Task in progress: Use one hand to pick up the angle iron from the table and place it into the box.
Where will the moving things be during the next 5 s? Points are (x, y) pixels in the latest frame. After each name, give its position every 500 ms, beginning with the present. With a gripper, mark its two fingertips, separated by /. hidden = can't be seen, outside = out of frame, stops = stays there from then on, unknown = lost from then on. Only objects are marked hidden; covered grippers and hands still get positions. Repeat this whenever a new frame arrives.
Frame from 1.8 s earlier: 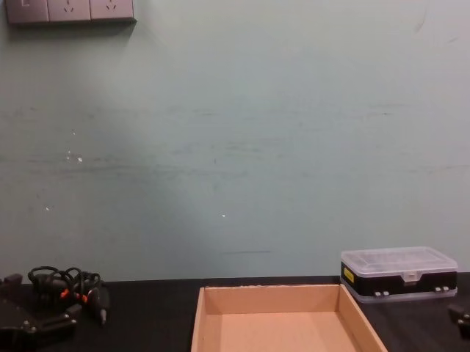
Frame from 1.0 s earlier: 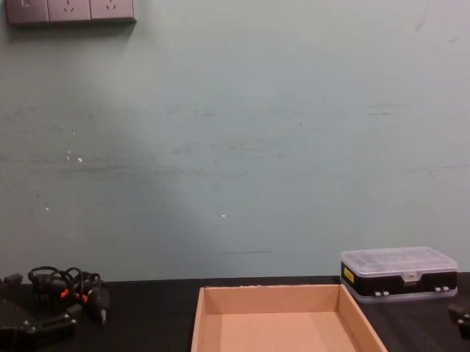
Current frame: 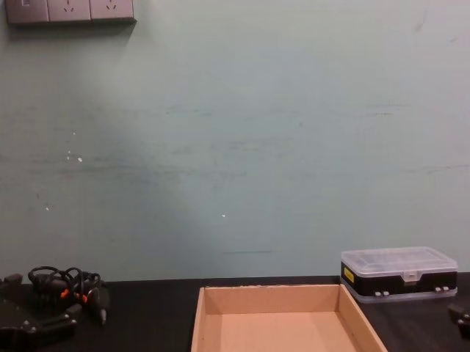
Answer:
robot's right gripper: (455, 314)/outside (454, 307)/outside outside outside outside outside outside outside outside outside outside

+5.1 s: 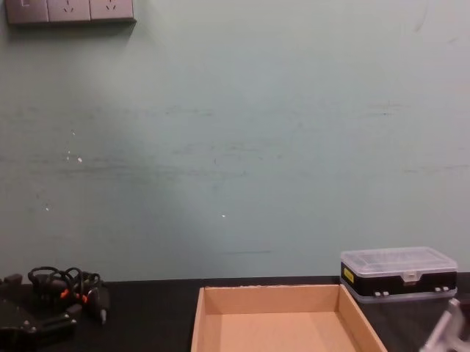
silver angle iron with slots: (449, 337) (377, 309) (347, 311) (335, 332) (337, 339) (338, 343) stops
robot's right gripper: (467, 310)/(469, 306) (384, 281)/(387, 277) (353, 286)/(355, 284) (338, 309)/(341, 306) (335, 317)/(338, 313) (332, 316)/(349, 298) (330, 301)/(364, 269) (351, 293)/(393, 266) outside/(436, 351) outside outside

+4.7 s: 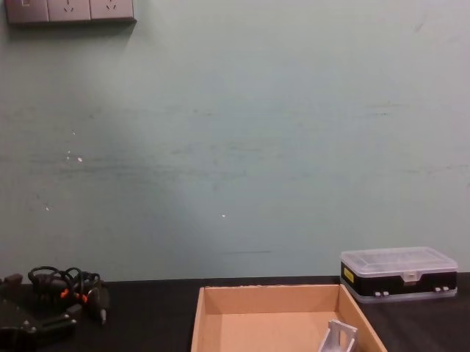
silver angle iron: hidden hidden hidden hidden hidden hidden hidden (310, 310) (278, 316) (284, 339) hidden
robot's right gripper: outside outside outside outside outside outside outside/(388, 346) (299, 298)/(319, 282) (270, 313)/(289, 298) (277, 332)/(296, 316) (286, 343)/(306, 327)

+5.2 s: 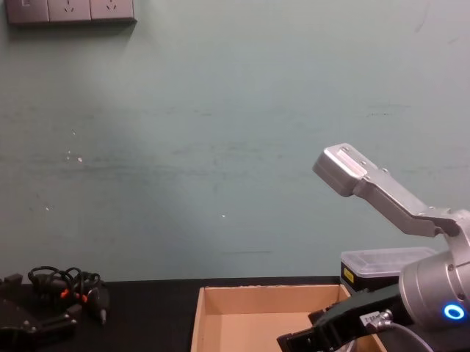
robot's right gripper: (284, 345)/(311, 323) (288, 323)/(328, 290) (320, 280)/(358, 247) (333, 310)/(356, 261) outside outside outside outside outside outside outside

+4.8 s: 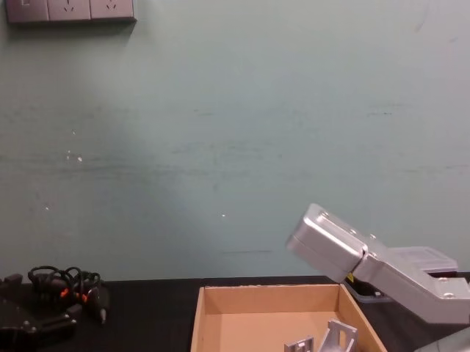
silver angle iron: hidden hidden (273, 350) (261, 296) (246, 312) (239, 333) (239, 342) hidden (253, 350) stops
robot's right gripper: outside outside outside/(272, 340) (256, 302)/(271, 282) (236, 319)/(251, 302) (230, 340)/(245, 322) outside/(248, 336) outside/(260, 321) (244, 305)/(281, 267) (324, 265)/(368, 226) (373, 274)/(421, 237)

